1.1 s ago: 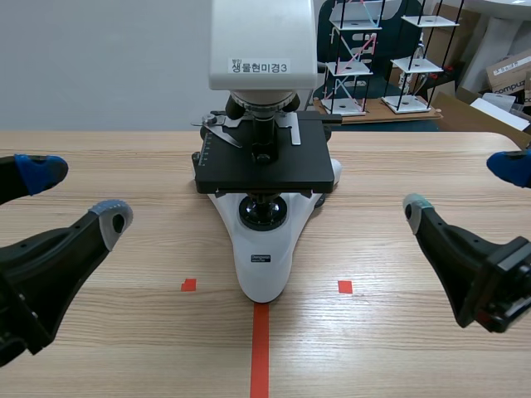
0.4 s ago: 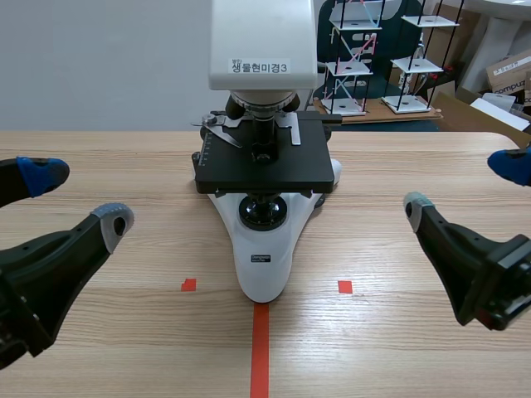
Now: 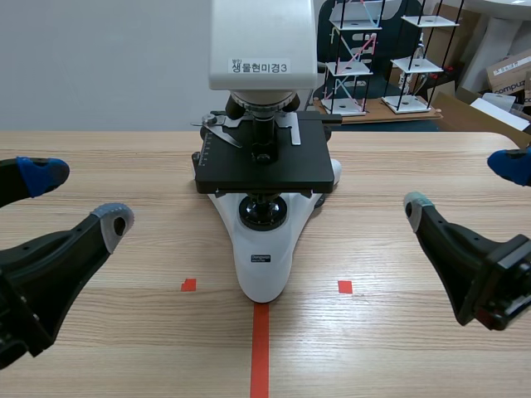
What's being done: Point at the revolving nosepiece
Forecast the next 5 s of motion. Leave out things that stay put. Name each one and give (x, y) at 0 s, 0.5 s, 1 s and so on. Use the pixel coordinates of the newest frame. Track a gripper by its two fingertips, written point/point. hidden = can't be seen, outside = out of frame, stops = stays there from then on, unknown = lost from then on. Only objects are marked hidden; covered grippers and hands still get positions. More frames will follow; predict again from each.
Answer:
robot's right gripper: (420, 204)/(502, 160) (421, 201)/(504, 157) (446, 190)/(477, 172) (450, 85)/(450, 85) (384, 98)/(384, 98) (344, 107)/(344, 106) (328, 94)/(329, 94) stops

